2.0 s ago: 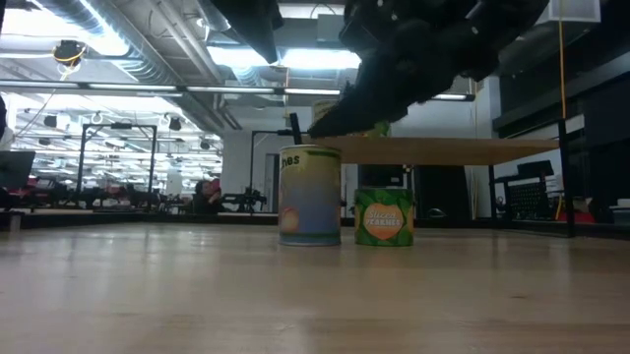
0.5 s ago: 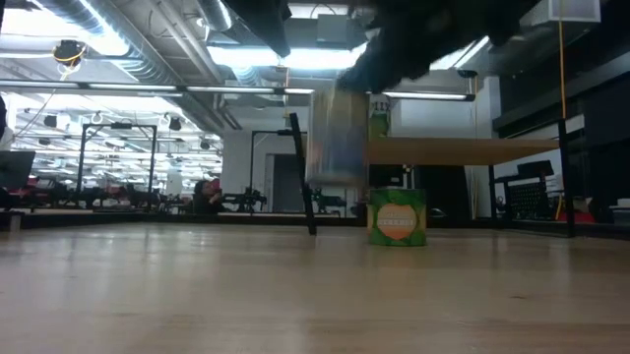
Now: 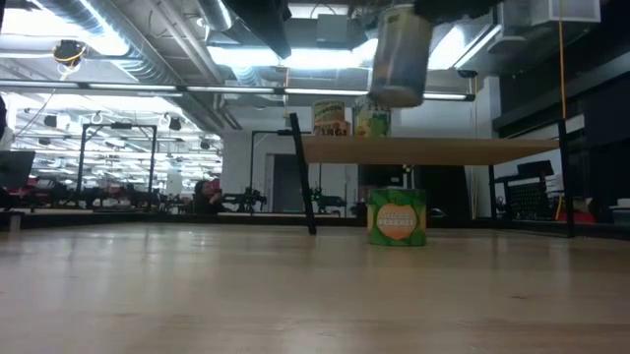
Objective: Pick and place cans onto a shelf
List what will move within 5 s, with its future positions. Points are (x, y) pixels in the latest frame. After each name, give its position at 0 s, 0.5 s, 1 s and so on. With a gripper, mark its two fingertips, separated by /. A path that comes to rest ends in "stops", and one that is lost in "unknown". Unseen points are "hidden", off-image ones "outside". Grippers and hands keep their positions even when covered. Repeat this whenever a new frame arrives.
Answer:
tall blue and yellow peaches can: (401, 56) (426, 72) (425, 85) (424, 99) (423, 112) (419, 112) (415, 112) stops
robot's left gripper: (289, 57)/(287, 55) (289, 57)/(287, 54) (290, 56)/(288, 54) (290, 56)/(288, 54) (290, 56)/(288, 54) (290, 56)/(288, 54) (290, 56)/(288, 54) (285, 38)/(284, 36) (242, 28)/(241, 26) (242, 82)/(242, 81) (240, 94)/(240, 93)
robot's right gripper: (413, 7)/(412, 8) (436, 33)/(436, 33) (436, 59)/(436, 59) (425, 83)/(425, 84) (423, 87)/(423, 87) (426, 88)/(422, 89) (417, 82)/(414, 81) (418, 78)/(415, 77) (428, 64)/(427, 63) (438, 28)/(436, 29) (435, 62)/(432, 64)

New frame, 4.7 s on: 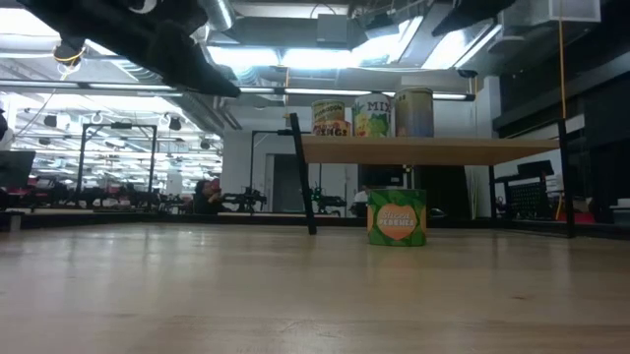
robot's right gripper: (433, 33)/(432, 35) (430, 73)/(427, 74) (426, 80)/(422, 81) (428, 82)/(424, 83) (420, 96)/(416, 97) (414, 94)/(413, 94) (409, 95)/(409, 95) (407, 98)/(408, 98) (406, 103)/(406, 103) (405, 103)/(406, 104) (409, 98)/(410, 99)

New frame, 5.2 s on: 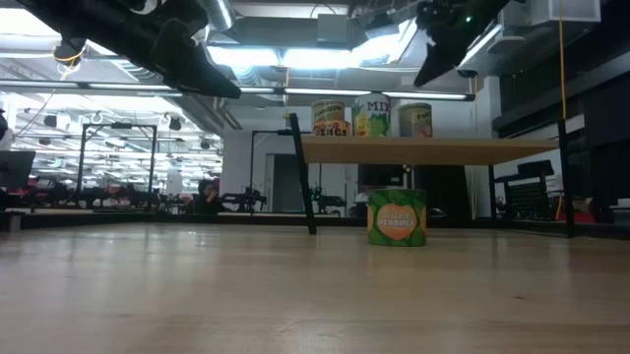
green sliced peaches can: (397, 217) (397, 217) (397, 217) (397, 217) (397, 217) (397, 217) (397, 217) (397, 217) (401, 217) (404, 172) (418, 79)
robot's right gripper: (413, 85)/(414, 86) (413, 8)/(408, 15) outside (408, 14)/(404, 27) (407, 114)/(400, 122) (402, 169)/(396, 173) (400, 175)/(397, 177) (405, 186)/(401, 188) (407, 197)/(405, 198) (402, 158)/(402, 158) (427, 26)/(427, 26)

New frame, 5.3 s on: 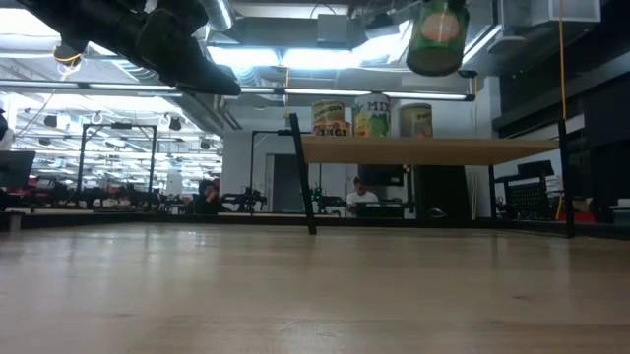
green sliced peaches can: (438, 39) (431, 84) (433, 112) (434, 123) stops
robot's right gripper: (452, 8)/(452, 8) (439, 62)/(439, 62) (446, 107)/(446, 107) (438, 106)/(437, 106) (438, 105)/(435, 106) (430, 98)/(428, 100) (428, 43)/(426, 49) outside outside outside outside

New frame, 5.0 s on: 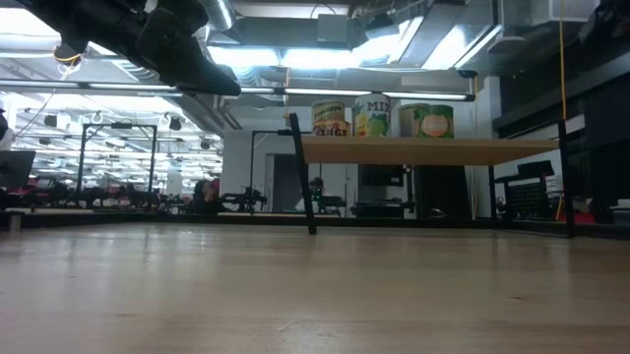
teal mandarin oranges can: hidden hidden hidden hidden hidden hidden hidden hidden (603, 39) (495, 127) (505, 202)
robot's right gripper: outside outside outside outside outside outside outside outside outside (466, 112)/(465, 112) (492, 184)/(491, 185)

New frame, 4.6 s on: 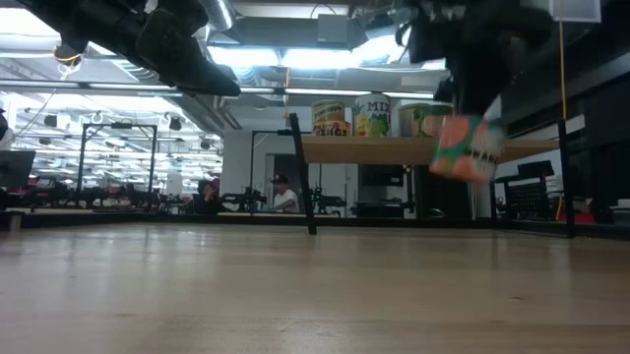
teal mandarin oranges can: (468, 149) (515, 215) (517, 218) stops
robot's right gripper: (461, 132)/(460, 133) (498, 190)/(497, 190) (501, 192)/(497, 193) (506, 182)/(501, 183) (572, 108)/(564, 117) outside outside outside outside outside outside

